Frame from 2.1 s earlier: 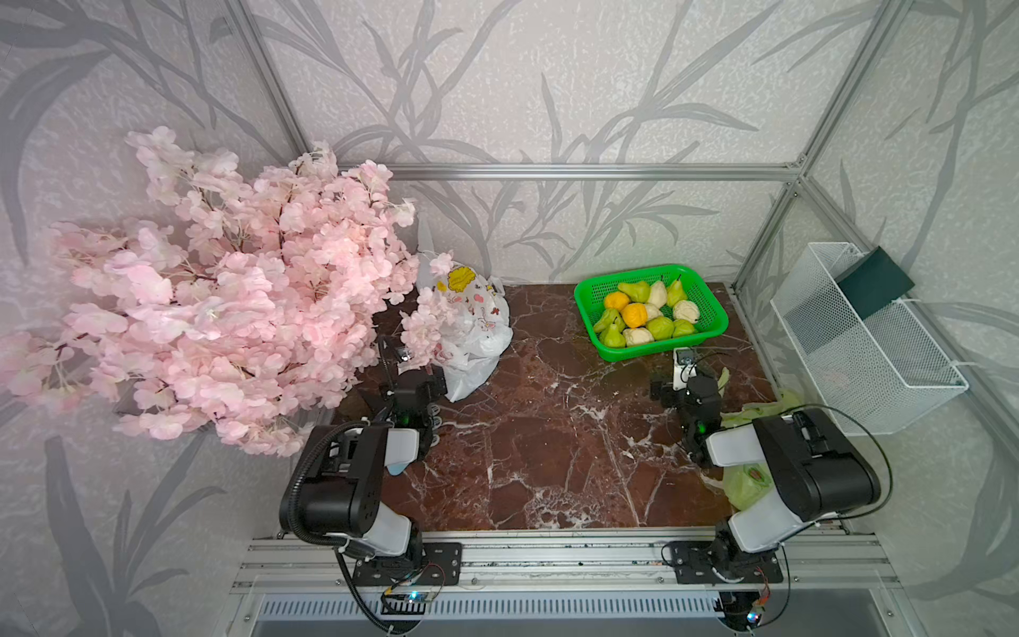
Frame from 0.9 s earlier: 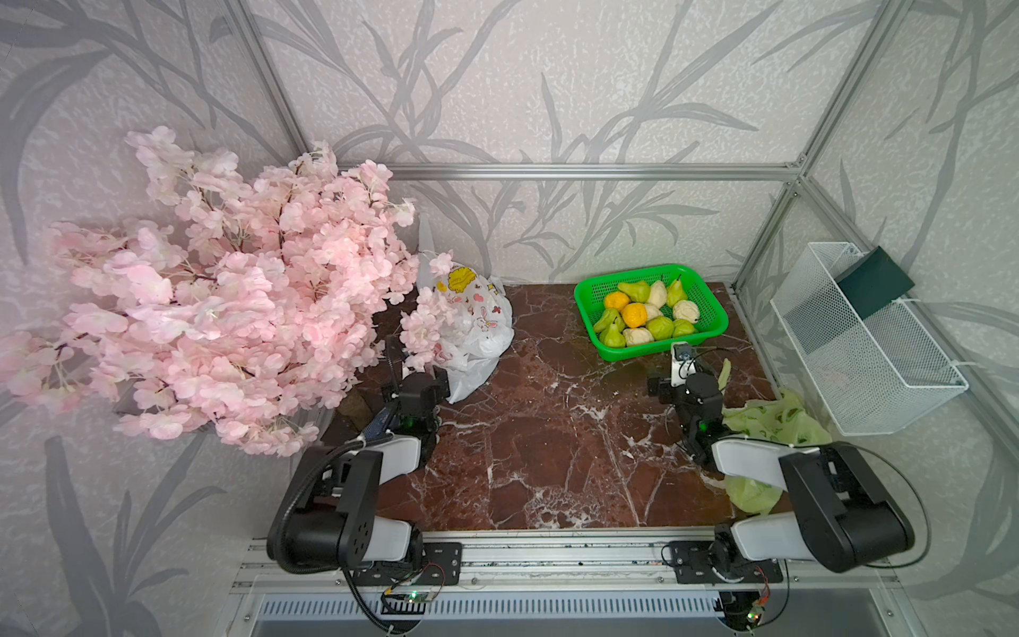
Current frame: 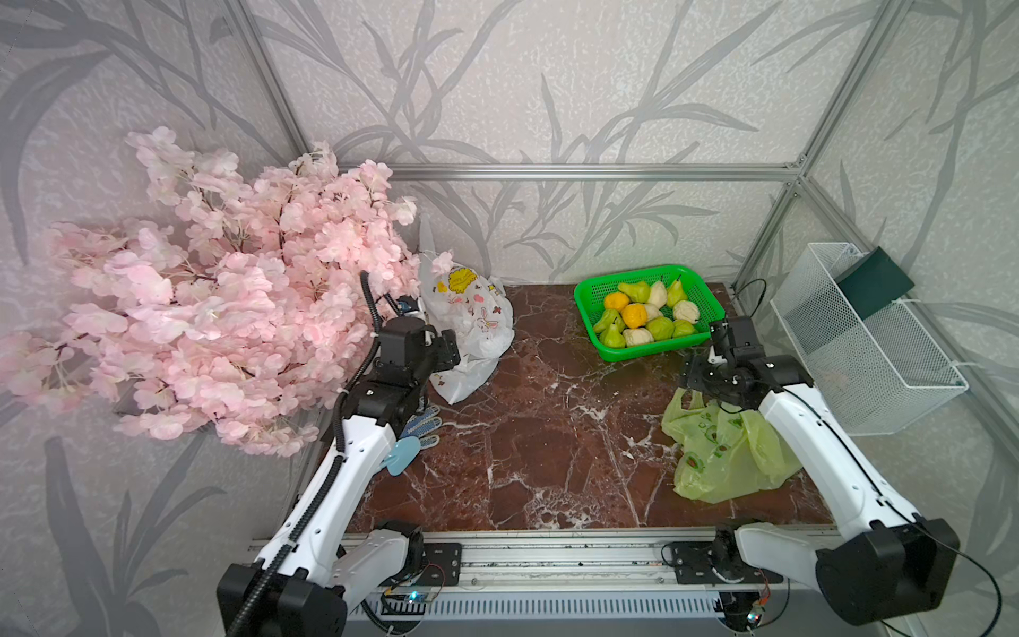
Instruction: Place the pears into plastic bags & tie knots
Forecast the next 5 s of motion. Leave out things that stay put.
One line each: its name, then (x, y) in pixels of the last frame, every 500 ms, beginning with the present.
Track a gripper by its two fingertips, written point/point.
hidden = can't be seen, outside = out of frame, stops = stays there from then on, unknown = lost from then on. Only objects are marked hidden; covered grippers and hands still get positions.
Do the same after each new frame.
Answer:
green avocado-print plastic bag: (729, 447) (736, 454) (693, 447) (622, 431) (551, 414) (553, 414) (554, 412) (548, 403) (539, 396) (545, 398) (551, 399)
robot's left gripper: (420, 339)/(452, 333) (489, 355)/(510, 356) (515, 362)/(538, 362) (471, 358)/(499, 347) (455, 376)/(483, 360) (477, 407)/(509, 389) (512, 400)/(515, 399) (517, 342)/(518, 342) (532, 347)/(533, 348) stops
robot's right gripper: (680, 374)/(714, 385) (733, 420)/(758, 427) (665, 382)/(667, 382) (598, 328)/(599, 328) (606, 407)/(607, 406) (607, 401)/(608, 401) (614, 406)/(621, 405) (659, 321)/(683, 329) (624, 309)/(651, 315) (625, 312)/(640, 314) (641, 298)/(659, 301)

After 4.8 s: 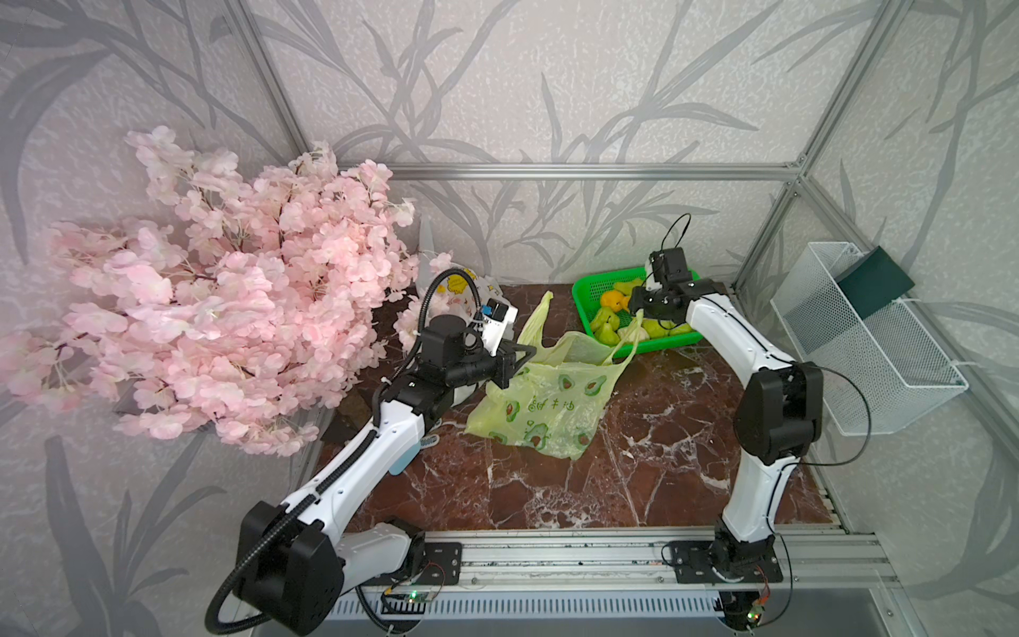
green avocado-print plastic bag: (548, 398) (556, 400) (551, 400) (557, 408) (558, 413) (553, 416) stops
orange-yellow pear: (634, 312) (634, 298) (570, 376) (572, 380) (571, 388) (569, 399) stops
green pear: (608, 334) (608, 334) hidden hidden hidden (608, 334) (608, 334) (606, 333) (605, 322) (605, 304) (560, 381)
robot's left gripper: (535, 351)/(536, 351) (540, 351)/(541, 352) (550, 354)/(551, 354) (562, 367)/(563, 367) (560, 368)/(560, 368) (538, 367)/(539, 368) (531, 376)/(532, 376) (530, 379)/(531, 379) (531, 379)/(532, 379) (534, 375)/(535, 376) (538, 373)/(539, 374)
robot's right gripper: (631, 305)/(648, 307) (635, 303)/(653, 301) (577, 376)/(591, 369) (569, 379)/(586, 383) (567, 386)/(588, 386) (583, 324)/(610, 326) (616, 293)/(642, 297) (587, 317)/(612, 318) (603, 326)/(612, 326) (609, 294)/(619, 293) (562, 365)/(569, 365)

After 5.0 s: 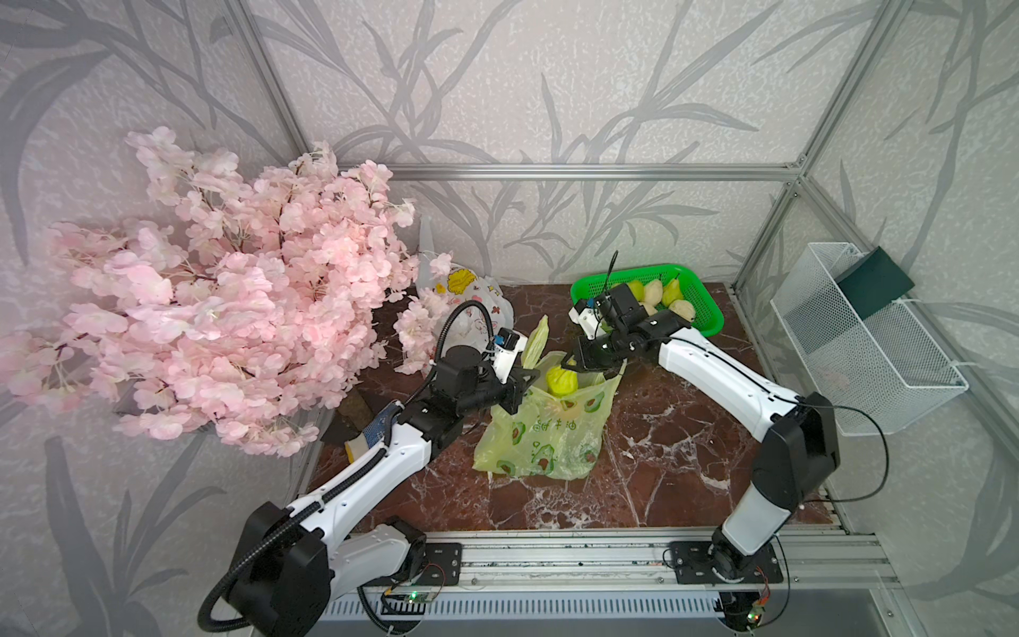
green pear: (560, 381) (551, 406) (551, 409) (551, 409) (551, 409) (551, 409) (550, 410) stops
green pear: hidden hidden (654, 326) (654, 327) (633, 338) (596, 354) (566, 372) (562, 401) (565, 422) stops
robot's right gripper: (562, 365)/(569, 365) (551, 361)/(572, 360) (647, 291)/(676, 296) (641, 320)/(667, 323) (646, 323)/(663, 324) (621, 302)/(642, 301) (557, 364)/(572, 365) (553, 390)/(574, 390) (627, 292)/(653, 298) (627, 306)/(657, 315) (635, 311)/(651, 315)

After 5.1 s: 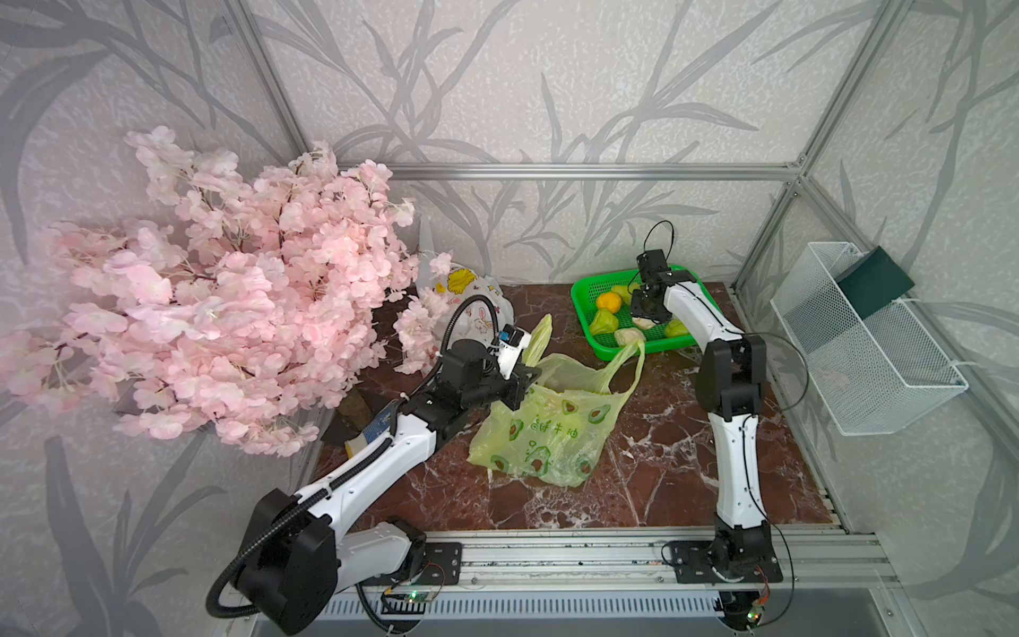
green avocado-print plastic bag: (551, 420) (551, 420) (548, 423) (546, 424) (557, 410) (577, 380) (603, 395) (607, 400) stops
orange-yellow pear: (564, 406) (564, 406) (563, 407) (561, 406) (567, 395) (580, 376) (598, 411) (602, 419) stops
green pear: (546, 417) (546, 417) (545, 419) (544, 422) (551, 417) (567, 405) (601, 437) (609, 445) stops
green pear: (565, 422) (565, 422) (564, 424) (563, 428) (570, 421) (587, 403) (589, 426) (588, 433) stops
cream-white pear: (642, 318) (589, 330) (561, 392) (552, 407) (556, 406) (582, 393) (604, 418) stops
robot's left gripper: (540, 372)/(541, 373) (540, 372)/(541, 373) (541, 372)/(541, 373) (542, 372)/(542, 373) (542, 372)/(542, 372) (531, 361)/(532, 362) (571, 364)/(572, 364) (567, 362)/(567, 363) (572, 365)/(573, 365) (552, 361)/(562, 368) (540, 338)/(563, 358)
robot's right gripper: (637, 311)/(654, 314) (601, 302)/(620, 302) (555, 394)/(572, 390) (564, 379)/(591, 378) (615, 361)/(647, 365) (618, 306)/(619, 306) (648, 303)/(649, 303) (612, 308)/(643, 292) (546, 325)/(568, 317) (543, 307)/(544, 307) (534, 316)/(534, 316)

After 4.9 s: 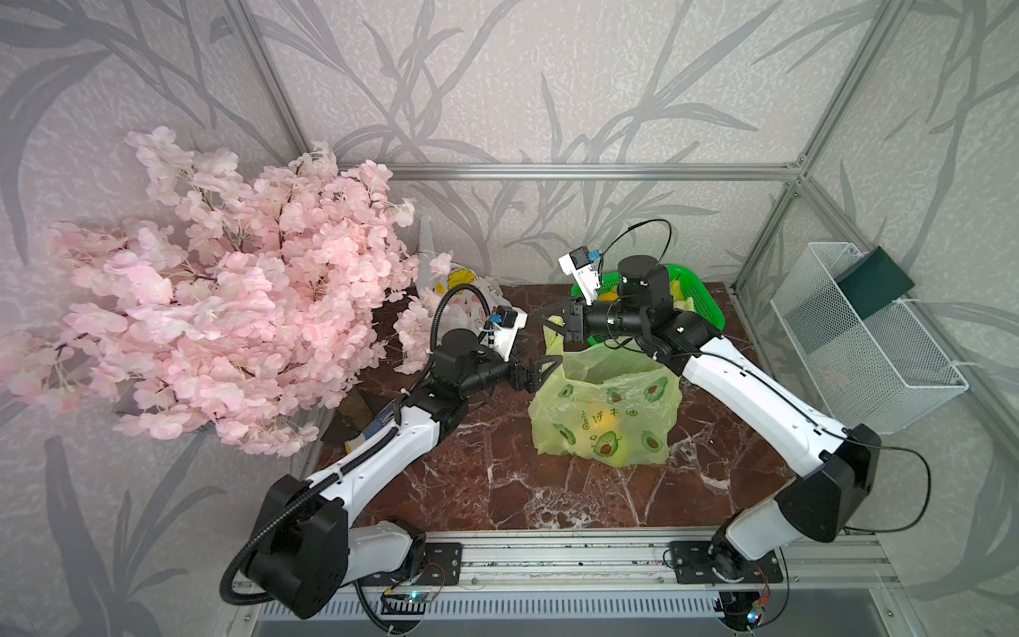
green avocado-print plastic bag: (605, 403) (608, 401) (604, 395) (592, 387) (592, 389) (582, 386) (573, 396) (573, 405) stops
orange-yellow pear: (600, 420) (600, 417) (595, 412) (584, 406) (584, 408) (576, 403) (570, 404) (571, 396) stops
green pear: (608, 446) (610, 446) (608, 443) (602, 433) (602, 433) (591, 431) (570, 428) (563, 431) stops
green pear: (588, 435) (586, 435) (582, 433) (576, 428) (576, 428) (567, 425) (555, 416) stops
cream-white pear: (608, 425) (606, 425) (600, 424) (589, 419) (589, 419) (581, 415) stops
robot's left gripper: (536, 338)/(561, 359) (568, 342)/(570, 345) (554, 340)/(554, 341) (542, 342)/(543, 343) (543, 343)/(544, 344) (543, 344)/(544, 344) (564, 338)/(565, 339) (567, 353)/(572, 359) (571, 342)/(572, 342) (564, 334)/(564, 334) (562, 346)/(564, 348)
robot's right gripper: (534, 315)/(535, 315) (538, 314)/(538, 314) (648, 300)/(659, 300) (660, 337)/(680, 341) (621, 314)/(642, 313) (618, 308)/(619, 308) (593, 346)/(594, 345) (577, 356)/(578, 354) (574, 367)/(581, 352) (586, 357)/(597, 341) (575, 356)/(576, 355)

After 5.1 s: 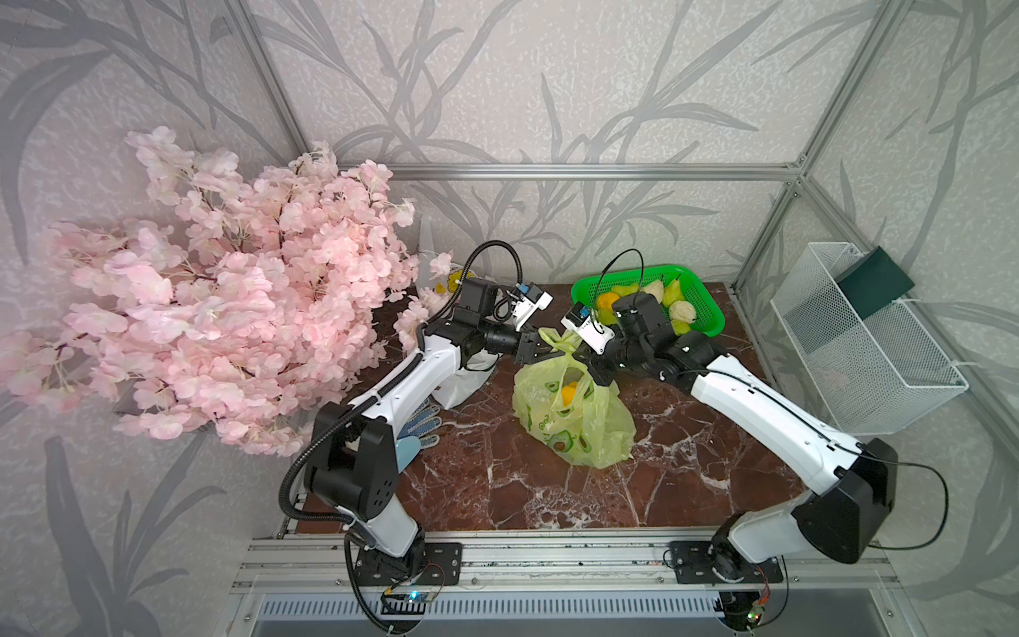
robot's left gripper: (562, 348)/(565, 351) (562, 349)/(567, 356) (566, 341)/(566, 341) (570, 345)/(570, 346) (567, 345)/(570, 348) (566, 342)/(567, 342) (565, 358)/(567, 360) (562, 366)/(570, 378) (570, 370)/(576, 376) stops
robot's right gripper: (574, 356)/(575, 355) (572, 358)/(572, 357) (598, 333)/(615, 327) (589, 320)/(600, 322) (583, 313)/(584, 313) (577, 350)/(578, 350) (566, 393)/(566, 392) (572, 397)/(573, 396) (571, 399)/(572, 398) (588, 382)/(601, 369) (578, 392)/(594, 372)

